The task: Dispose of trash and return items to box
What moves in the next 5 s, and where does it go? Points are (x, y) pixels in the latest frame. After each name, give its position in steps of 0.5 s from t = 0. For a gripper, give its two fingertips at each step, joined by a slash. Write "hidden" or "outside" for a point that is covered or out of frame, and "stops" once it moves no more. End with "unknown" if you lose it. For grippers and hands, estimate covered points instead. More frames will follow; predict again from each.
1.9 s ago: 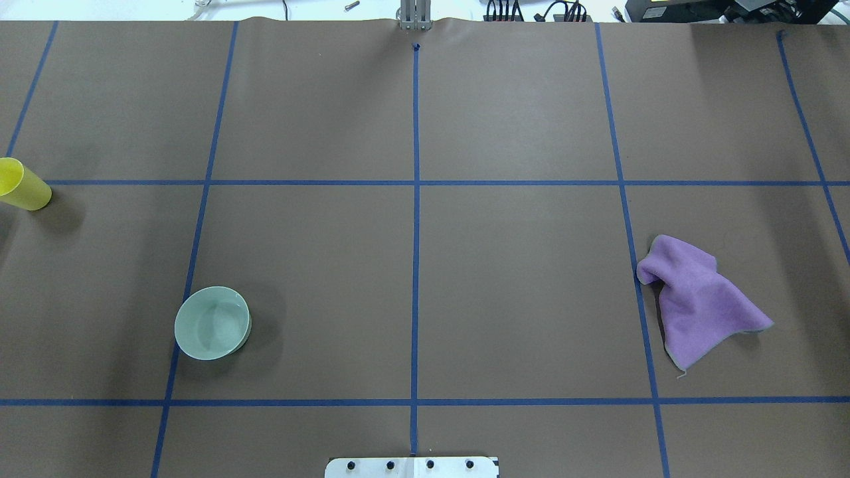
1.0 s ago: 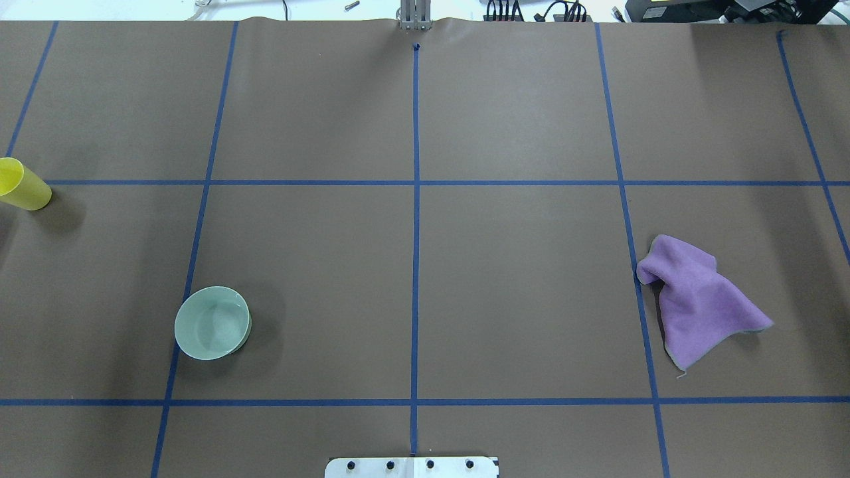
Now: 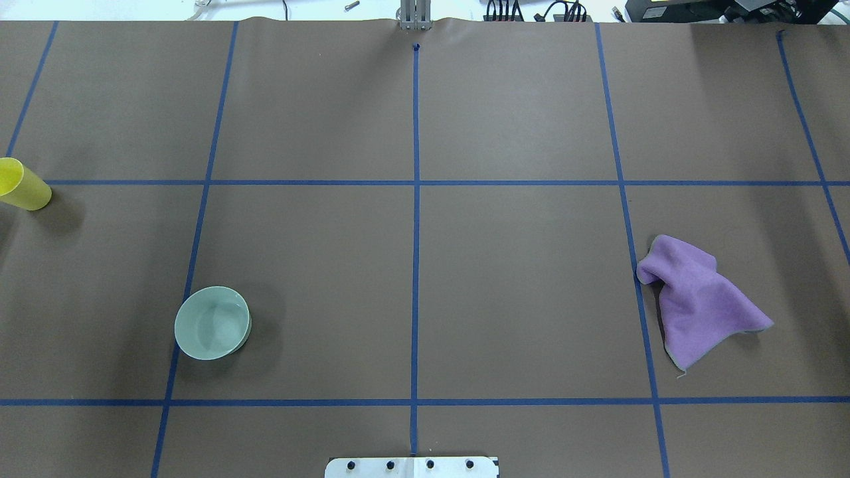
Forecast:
pale green bowl: (212, 323) (212, 323) (212, 323) (212, 323) (212, 323) (212, 323) (212, 323) (212, 323) (221, 314) (224, 296) (183, 245)
left gripper: outside outside outside outside (149, 187)/(93, 207) (179, 229)/(125, 247) (214, 283)/(161, 298) (213, 306)/(169, 317) (203, 313)/(183, 319) (195, 304)/(186, 308) (153, 257)/(143, 261)

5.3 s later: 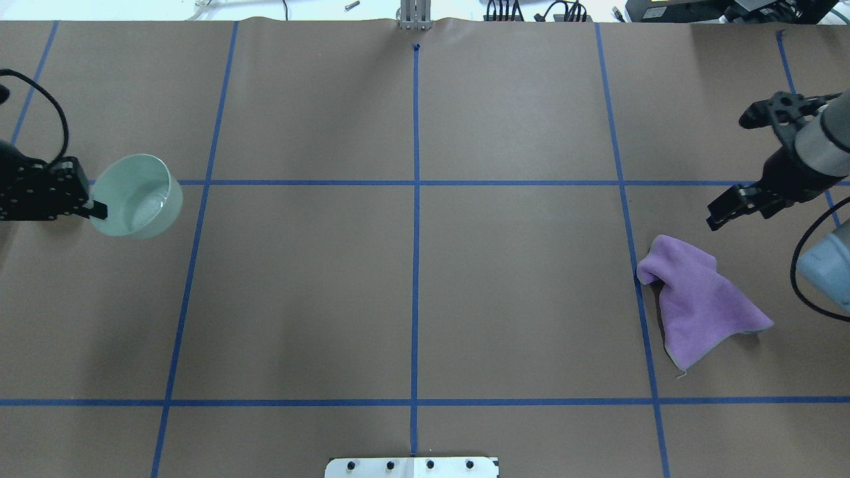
pale green bowl: (135, 197) (38, 156) hidden hidden hidden hidden hidden hidden hidden hidden hidden
purple cloth: (700, 300) (700, 300) (699, 300) (699, 288) (722, 243) (801, 203) (835, 207) (847, 212) hidden hidden hidden
right gripper: (711, 223)/(764, 214) (667, 260)/(715, 249) (672, 271)/(700, 264) (694, 264)/(702, 262) (747, 228)/(755, 226) (829, 179)/(837, 178) outside outside outside outside outside

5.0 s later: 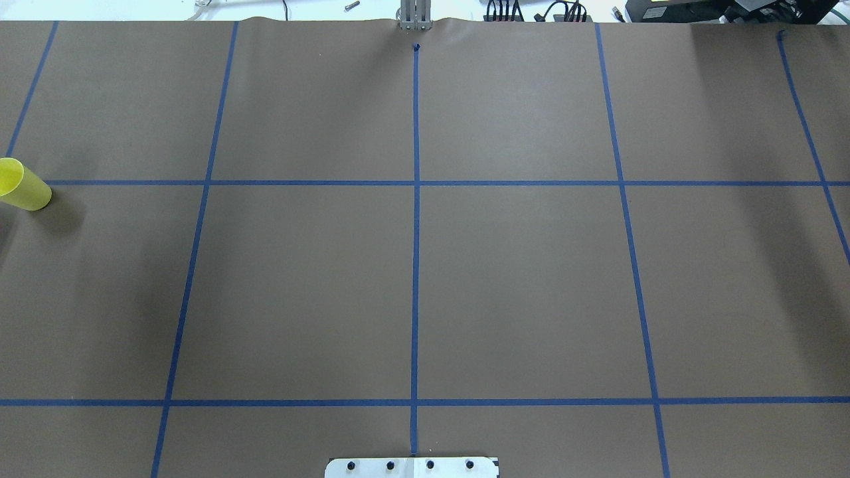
yellow cup: (23, 185) (23, 185) (23, 185) (23, 185) (23, 185) (23, 185) (24, 184) (22, 177) (4, 154) hidden hidden

